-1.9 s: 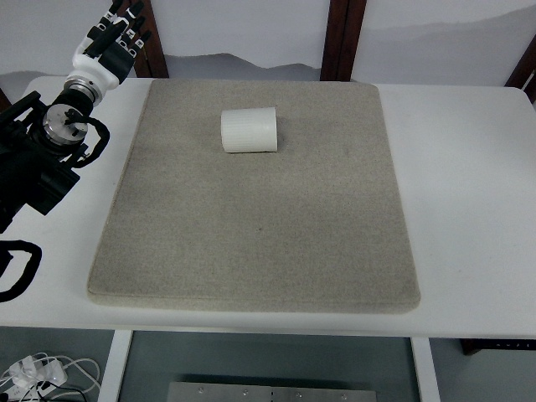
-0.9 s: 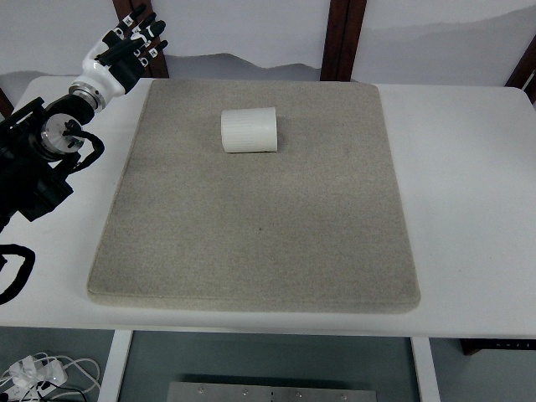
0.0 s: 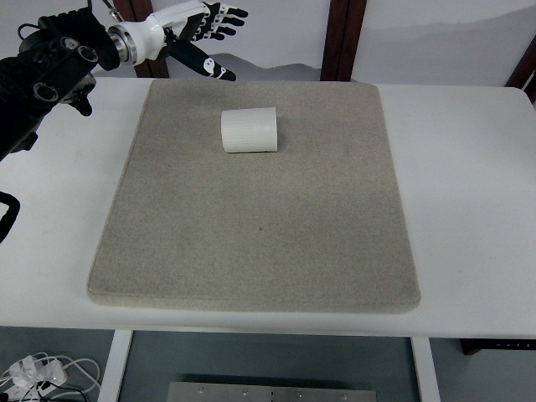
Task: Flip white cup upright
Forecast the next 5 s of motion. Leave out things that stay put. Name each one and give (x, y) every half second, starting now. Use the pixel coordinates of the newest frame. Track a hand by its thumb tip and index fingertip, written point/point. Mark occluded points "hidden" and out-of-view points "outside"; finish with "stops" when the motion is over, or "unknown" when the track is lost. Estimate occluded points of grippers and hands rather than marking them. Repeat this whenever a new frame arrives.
white cup: (249, 130) (249, 130) (249, 130) (249, 130) (249, 130) (246, 135) (245, 131) (257, 102) (259, 90) (252, 85) (244, 88)
black and white robot hand: (234, 78)/(246, 14) (234, 107)/(261, 56) (239, 121)/(266, 71) (244, 135)/(270, 85) (249, 149)/(274, 99) (256, 159)/(281, 117) (255, 154)/(279, 113) (270, 123)/(289, 78) (269, 98)/(280, 55) (257, 89)/(263, 42) (248, 92)/(250, 42)

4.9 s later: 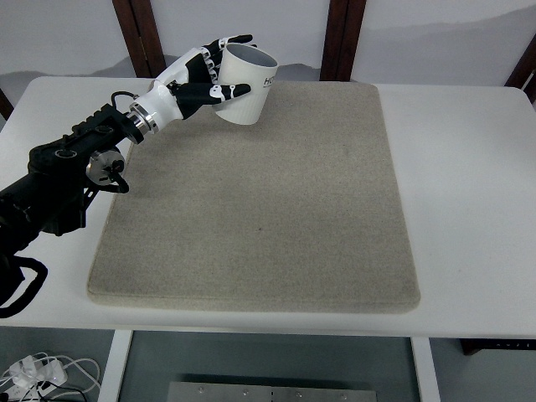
white cup: (245, 84) (241, 99) (237, 113) (246, 123) (240, 132) (238, 129) (237, 126) (226, 128) stops
black and white robot hand: (249, 88)/(251, 38) (247, 105)/(248, 56) (245, 122)/(245, 73) (255, 132)/(254, 84) (250, 140)/(248, 93) (248, 137)/(244, 90) (248, 132)/(242, 81) (240, 126)/(234, 72) (217, 100)/(209, 42) (195, 71)/(184, 10) (186, 41)/(172, 1)

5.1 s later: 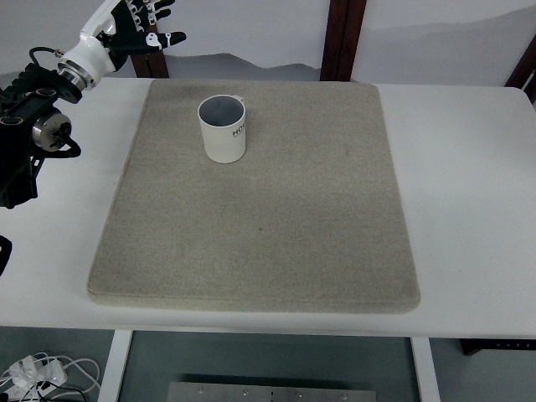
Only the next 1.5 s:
black and white robot hand: (185, 36)/(170, 0) (152, 0)/(134, 0) (135, 23)/(130, 10) (119, 45)/(126, 19)

